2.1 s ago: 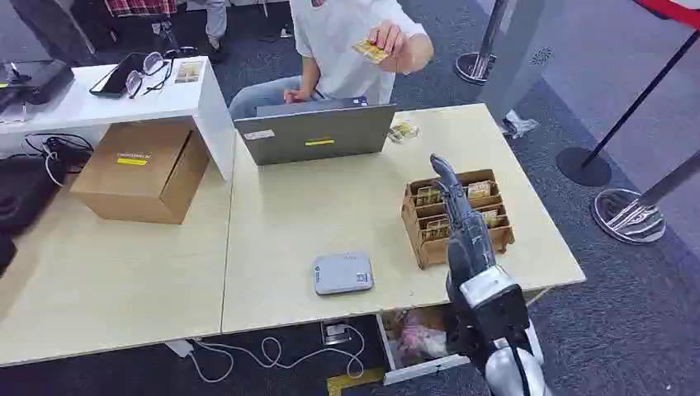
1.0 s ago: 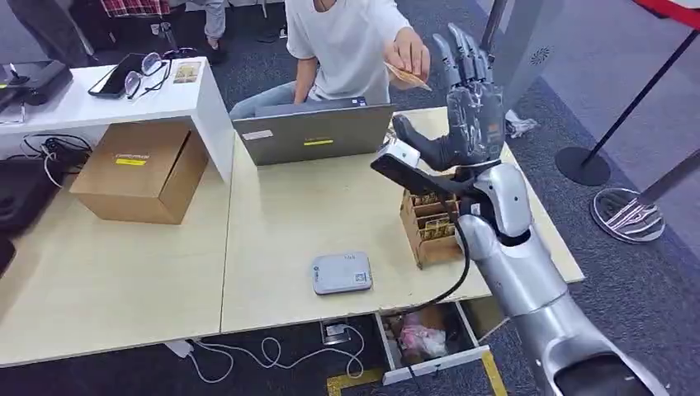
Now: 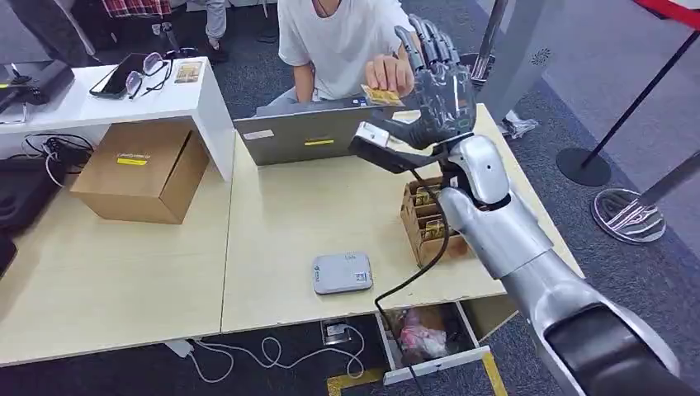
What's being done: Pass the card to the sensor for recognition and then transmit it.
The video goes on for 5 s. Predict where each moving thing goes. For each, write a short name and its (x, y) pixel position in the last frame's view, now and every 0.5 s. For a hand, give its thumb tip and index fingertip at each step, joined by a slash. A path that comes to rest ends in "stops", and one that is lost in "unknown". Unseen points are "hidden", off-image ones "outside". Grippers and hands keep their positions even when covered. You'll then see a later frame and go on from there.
yellow card: (382, 95) (377, 106) (373, 84) (374, 81) (372, 83) (368, 101) (363, 123) (362, 127) (348, 239) (350, 250) (354, 252)
robot hand: (375, 114)/(397, 27) (372, 116)/(375, 28) (372, 88)/(366, 74) (369, 89)/(365, 75) (366, 88)/(363, 76) (363, 105)/(363, 91) (360, 126)/(364, 109) (360, 130)/(364, 113) (341, 247)/(342, 229) (343, 258)/(342, 242) (348, 260)/(348, 243)
human hand on the right: (369, 84)/(374, 90) (364, 94)/(371, 101) (361, 83)/(370, 80) (360, 79)/(368, 75) (452, 104)/(474, 106) (471, 128)/(492, 131) (472, 151)/(488, 153) (473, 155)/(487, 158) stops

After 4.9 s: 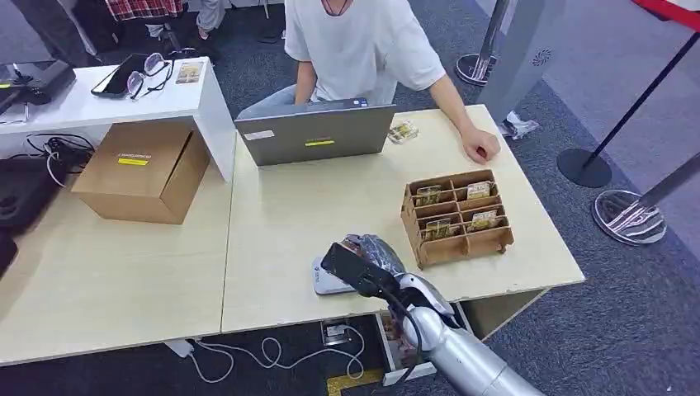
yellow card: (352, 251) (360, 256) (371, 263) (373, 258) (365, 250) (342, 259) (341, 258) (347, 255) (355, 252) (361, 250) (348, 252)
robot hand: (346, 259)/(346, 243) (356, 263)/(358, 244) (369, 268)/(372, 247) (369, 265)/(372, 245) (361, 258)/(362, 240) (338, 267)/(337, 250) (337, 266)/(337, 250) (342, 262)/(344, 246) (350, 260)/(353, 243) (355, 258)/(360, 241) (343, 259)/(346, 241)

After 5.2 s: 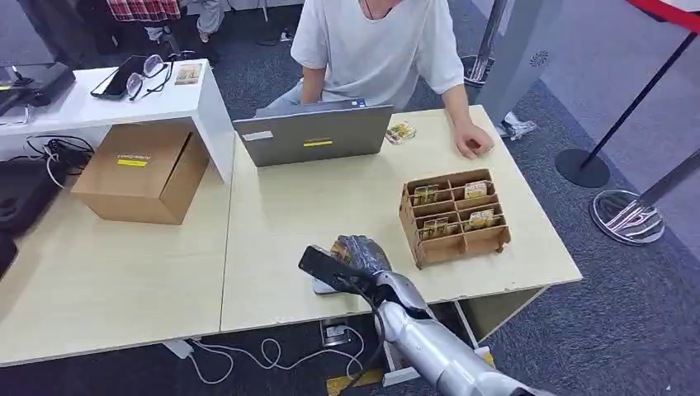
yellow card: (341, 253) (334, 210) hidden hidden hidden hidden hidden hidden hidden (398, 128) (405, 121)
robot hand: (337, 260)/(338, 242) (324, 216)/(328, 196) (342, 162)/(342, 142) (360, 109)/(355, 89) (366, 78)/(358, 59) (358, 80)/(354, 45) (346, 93)/(348, 33) (334, 107)/(343, 20) (371, 148)/(383, 58) (420, 197)/(435, 108) (440, 216)/(456, 126)
human hand on the right: (467, 154)/(479, 153) (460, 144)/(478, 142) (419, 124)/(433, 119) (377, 103)/(388, 95) (360, 77)/(367, 66) (370, 76)/(376, 68) (387, 94)/(394, 92) (404, 112)/(412, 117) (402, 119)/(411, 127) stops

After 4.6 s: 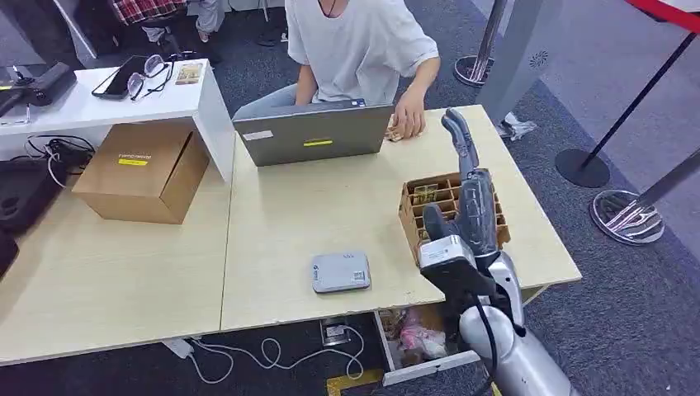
yellow card: (398, 128) (406, 120) (412, 114) (413, 113) (412, 114) (409, 117) (406, 119) (405, 121) (405, 121) (406, 121) (404, 127)
pale patterned card: (398, 132) (406, 123) (412, 117) (413, 116) (412, 116) (409, 119) (406, 121) (405, 123) (405, 123) (406, 123) (404, 129)
robot hand: (430, 207)/(445, 118) (443, 218)/(458, 128) (450, 226)/(466, 134) (450, 228)/(465, 135) (438, 228)/(454, 138) (411, 222)/(428, 143) (383, 217)/(402, 149) (377, 218)/(397, 155) (385, 224)/(407, 162) (394, 230)/(416, 169) (406, 231)/(419, 167)
human hand on the right: (394, 125)/(404, 136) (399, 119)/(409, 128) (403, 116)/(413, 122) (403, 114)/(414, 119) (403, 115)/(413, 119) (400, 119)/(410, 123) (397, 123)/(407, 127) (396, 124)/(406, 129) (397, 124)/(406, 129) (397, 123)/(406, 129) (396, 132)/(405, 140)

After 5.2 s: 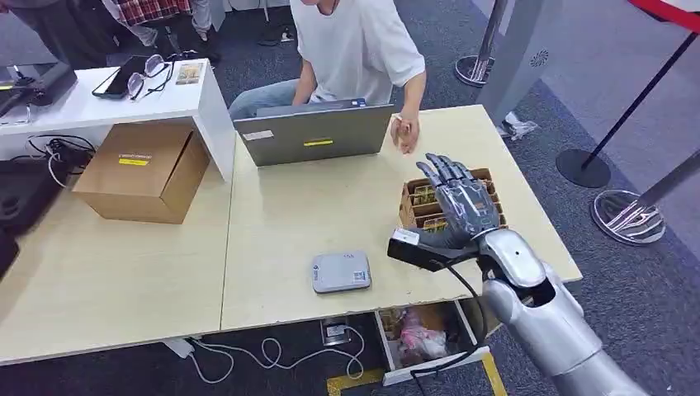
yellow card: (402, 130) (404, 124) (415, 120) (423, 124) (418, 122) (420, 120) stops
pale patterned card: (402, 132) (404, 126) (414, 122) stops
robot hand: (412, 231)/(418, 164) (420, 230)/(413, 169) (426, 220)/(413, 171) (434, 212)/(419, 170) (441, 209)/(427, 169) (442, 219)/(434, 181) (446, 237)/(440, 201) (450, 240)/(442, 205) (449, 234)/(440, 198) (444, 229)/(432, 194) (440, 225)/(424, 191)
human hand on the right: (395, 139)/(405, 148) (396, 131)/(406, 140) (406, 125)/(416, 131) (413, 128)/(421, 134) (410, 128)/(413, 138) (413, 125)/(415, 135) (416, 124)/(419, 135) (415, 123)/(417, 135) (413, 124)/(415, 134) (417, 121)/(417, 133) (418, 119)/(418, 132)

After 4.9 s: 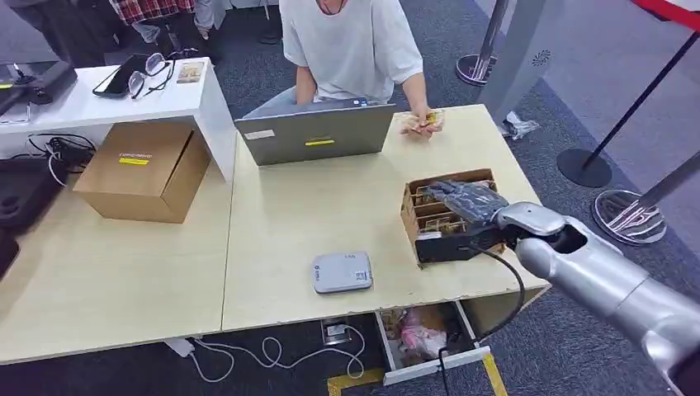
wooden card organizer: (457, 218) (457, 218) (457, 218) (457, 218) (457, 218) (457, 218) (457, 218) (457, 218) (467, 215) (478, 213) (481, 213)
robot hand: (440, 225)/(424, 190) (440, 225)/(426, 193) (440, 226)/(433, 200) (441, 228)/(435, 209) (441, 228)/(433, 211) (424, 224)/(413, 206) (410, 223)/(395, 205) (409, 224)/(394, 209) (425, 221)/(413, 206) (443, 217)/(433, 203) (449, 213)/(439, 197)
human hand on the right: (420, 118)/(419, 132) (411, 121)/(416, 131) (408, 121)/(414, 130) (409, 121)/(414, 131) (405, 123)/(410, 133) (410, 124)/(415, 133) (419, 121)/(420, 132) (419, 124)/(421, 135) (417, 127)/(421, 138) stops
human hand on the left: outside outside outside outside outside outside outside outside (310, 94)/(299, 100) (320, 95)/(312, 103) (328, 96)/(323, 105)

